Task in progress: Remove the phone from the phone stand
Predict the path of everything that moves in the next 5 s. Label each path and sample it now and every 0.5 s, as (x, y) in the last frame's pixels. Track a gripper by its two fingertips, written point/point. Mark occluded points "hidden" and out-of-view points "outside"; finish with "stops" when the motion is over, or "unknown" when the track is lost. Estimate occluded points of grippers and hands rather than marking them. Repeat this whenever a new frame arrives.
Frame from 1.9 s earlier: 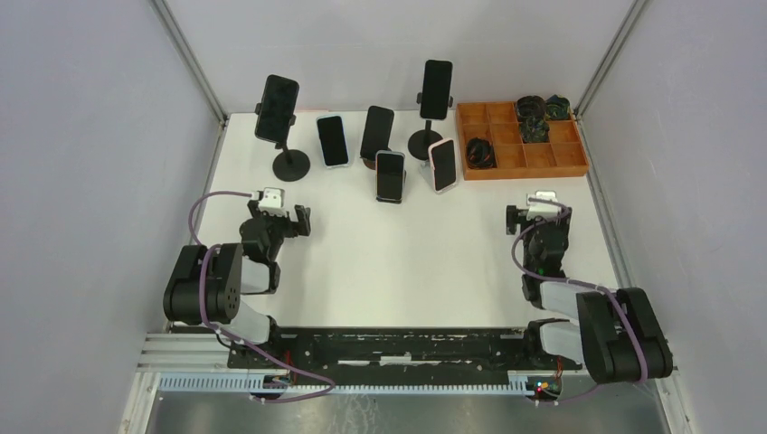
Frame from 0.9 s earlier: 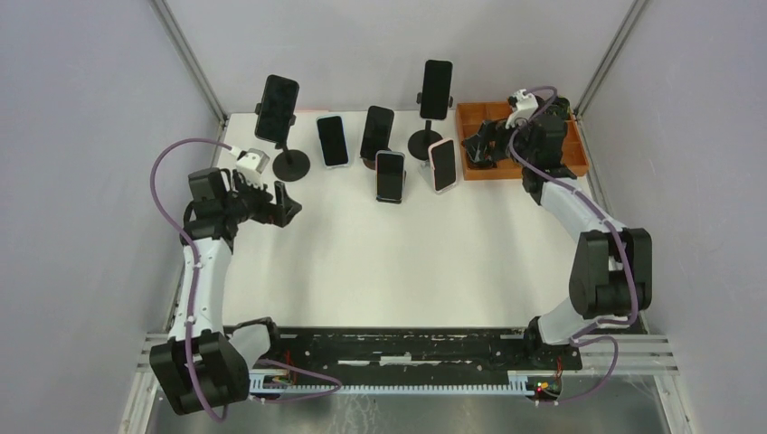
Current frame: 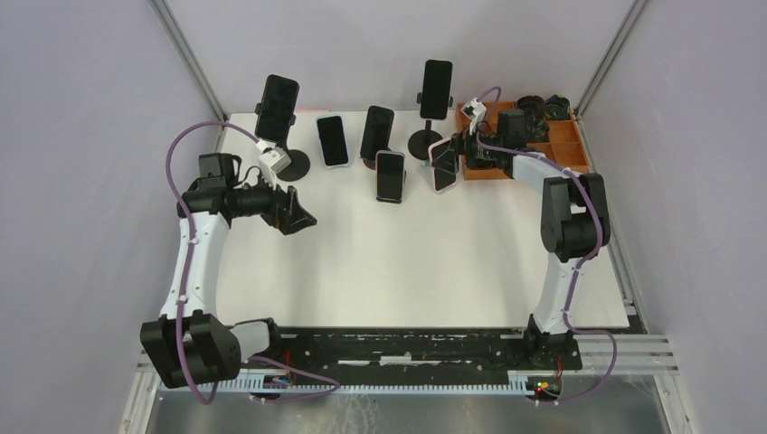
phone with pink case: (443, 164) (443, 169) (442, 171) (441, 170) (438, 162) (401, 237) (362, 290) (343, 289) stops
robot's left gripper: (297, 204)/(316, 220) (301, 205)/(319, 221) (301, 208)/(318, 227) (302, 210)/(319, 229) (302, 209)/(319, 228) (288, 195)/(312, 206) (262, 202)/(289, 208) (266, 210)/(292, 218) (271, 212)/(295, 222) stops
robot's right gripper: (433, 164)/(447, 151) (439, 166)/(443, 162) (440, 162)/(454, 155) (444, 158)/(446, 157) (444, 144)/(447, 142) (399, 221)/(401, 219) (357, 277)/(358, 275) (339, 273)/(341, 273) (342, 274)/(349, 272) (337, 275)/(353, 266) (350, 250)/(372, 235)

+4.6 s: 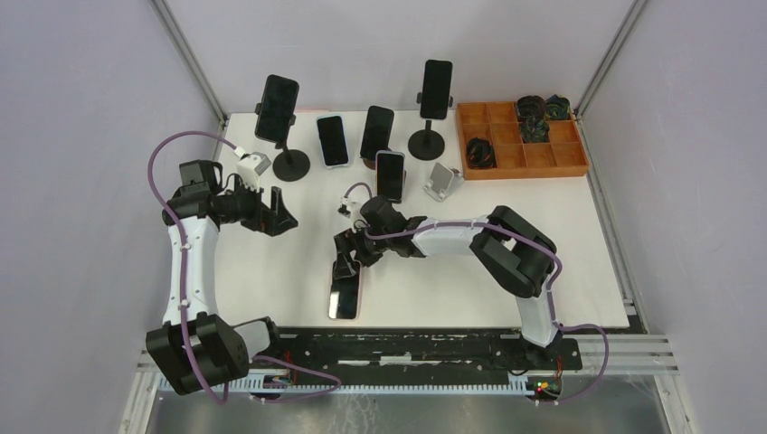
black phone with grey rim: (389, 176) (389, 176) (389, 176) (389, 176) (388, 176) (387, 176) (385, 171) (378, 160) (400, 265) (394, 290) (382, 288)
robot's right gripper: (336, 274)/(354, 263) (354, 220)/(378, 204) (407, 139)/(434, 122) (391, 168)/(409, 152) (384, 165)/(394, 155) (376, 167)/(385, 158) (381, 164)/(383, 162) (375, 144)/(377, 142) (394, 257)/(396, 255) (390, 273)/(391, 272) (377, 270)/(378, 270)

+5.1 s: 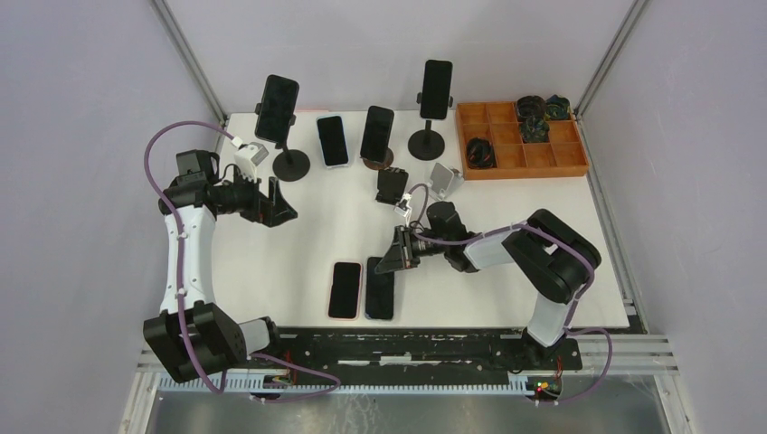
robot's right gripper: (376, 270)/(377, 270) (376, 272)/(381, 271) (379, 267)/(393, 261) (391, 260)/(415, 248) (414, 126)/(446, 116) (390, 156)/(416, 148) (435, 91)/(464, 88) (435, 83)/(457, 82) (429, 79)/(439, 79) (431, 78)/(433, 77) (427, 68)/(429, 68)

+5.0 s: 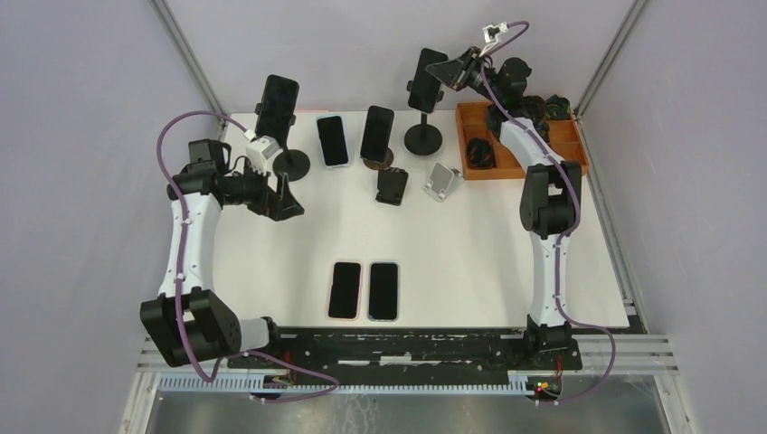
black phone with silver rim: (427, 80) (427, 68) (383, 147) (344, 176) (322, 180) (324, 175) (331, 184) (332, 189) (334, 189) (337, 186) (343, 183)
black round-base clamp stand: (424, 120) (428, 108) (384, 192) (337, 228) (312, 236) (311, 234) (308, 236) (307, 239) (308, 238) (308, 228) (312, 221)
robot's left gripper: (281, 199)/(303, 210) (279, 193)/(302, 206) (290, 190)/(308, 211) (305, 200)/(316, 226) (314, 211)/(321, 236) (322, 221)/(323, 226) (320, 223)/(321, 228) (320, 228)/(321, 233) (320, 229)/(321, 234) (318, 209)/(320, 214) (323, 203)/(326, 208)
robot's right gripper: (427, 67)/(429, 66) (428, 44)/(430, 42) (379, 135)/(380, 133) (323, 163)/(322, 162) (315, 157)/(314, 156) (317, 151)/(315, 150) (330, 188)/(324, 180) (323, 192)/(317, 184) (319, 190)/(318, 188) (323, 184)/(323, 182) (327, 178)/(328, 177)

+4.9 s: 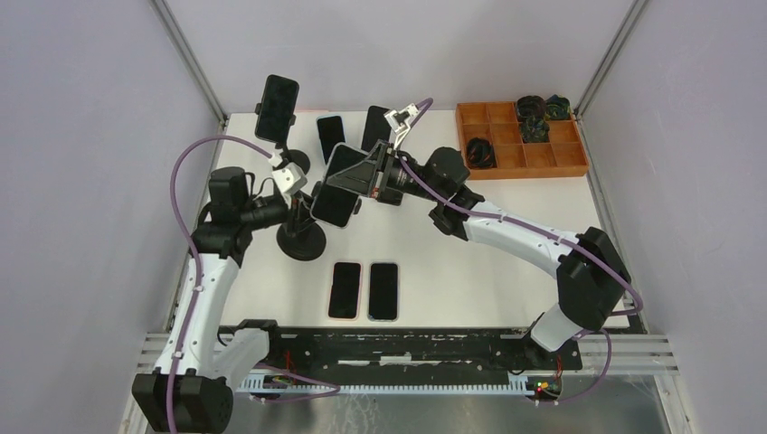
black phone with silver rim: (342, 185) (347, 177) (351, 173) (355, 168) (428, 143) (435, 158) (427, 269) (426, 283) (420, 292) stops
black round-base clamp stand: (312, 223) (315, 215) (317, 210) (319, 208) (290, 221) (283, 220) (286, 199) stops
robot's left gripper: (322, 205)/(325, 209) (325, 197)/(328, 202) (327, 192)/(330, 197) (327, 190)/(330, 195) (288, 209)/(293, 211) (290, 209)/(295, 211) (293, 185)/(298, 187) stops
robot's right gripper: (327, 180)/(327, 179) (334, 170)/(334, 170) (340, 164)/(341, 164) (345, 159)/(346, 159) (389, 113)/(388, 111) (418, 149)/(417, 145) (415, 266)/(417, 265) (415, 282)/(417, 282) (409, 290)/(410, 290) (408, 285)/(418, 284) (420, 274)/(435, 272)

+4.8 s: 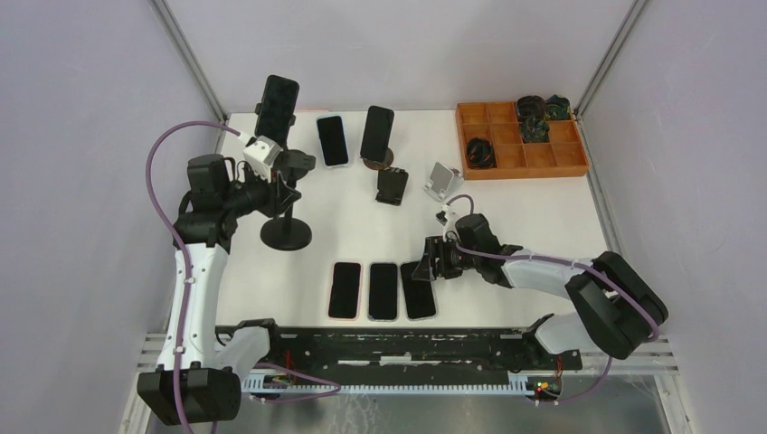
black round-base clamp stand: (288, 203) (288, 203) (288, 201) (294, 204) (303, 213) (306, 219) (316, 205) (394, 110) (419, 118) (432, 124) (428, 126)
robot's left gripper: (295, 190)/(300, 193) (295, 190)/(300, 193) (295, 188)/(300, 190) (300, 187)/(304, 190) (317, 204)/(319, 208) (318, 204)/(320, 208) (312, 195)/(325, 217) (298, 177)/(320, 194) stops
robot's right gripper: (413, 275)/(429, 272) (429, 279)/(440, 277) (431, 298)/(439, 296) (405, 254)/(427, 245) (336, 187)/(354, 169) (297, 197)/(307, 182) (305, 179)/(307, 177) (397, 84)/(401, 82) (430, 86)/(435, 85) (431, 106)/(436, 105) (425, 116)/(444, 112)

